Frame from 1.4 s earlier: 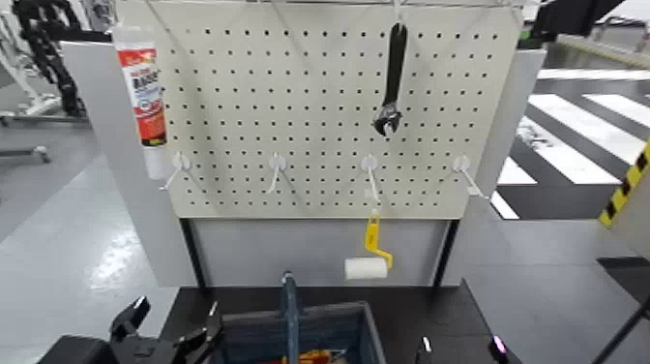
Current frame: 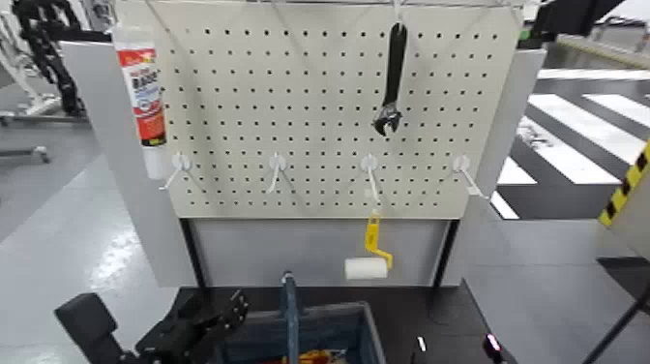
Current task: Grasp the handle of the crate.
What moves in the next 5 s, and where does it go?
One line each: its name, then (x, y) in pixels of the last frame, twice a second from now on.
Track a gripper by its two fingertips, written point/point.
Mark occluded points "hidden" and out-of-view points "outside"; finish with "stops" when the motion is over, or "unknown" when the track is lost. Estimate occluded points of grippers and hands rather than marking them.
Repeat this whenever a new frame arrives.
blue-gray crate with handle: (297, 340) (297, 340) (297, 340) (297, 340) (297, 340) (297, 340) (295, 340) (299, 340) (310, 343) (322, 348) (331, 352)
left gripper: (199, 298)/(242, 295) (228, 315)/(259, 306) (251, 318)/(272, 306) (264, 317)/(282, 301) (273, 316)/(289, 297) (291, 319)/(304, 307) (298, 323)/(308, 316) (304, 324)/(313, 318) (317, 329)/(325, 323) (331, 338)/(340, 332) (343, 345)/(351, 340)

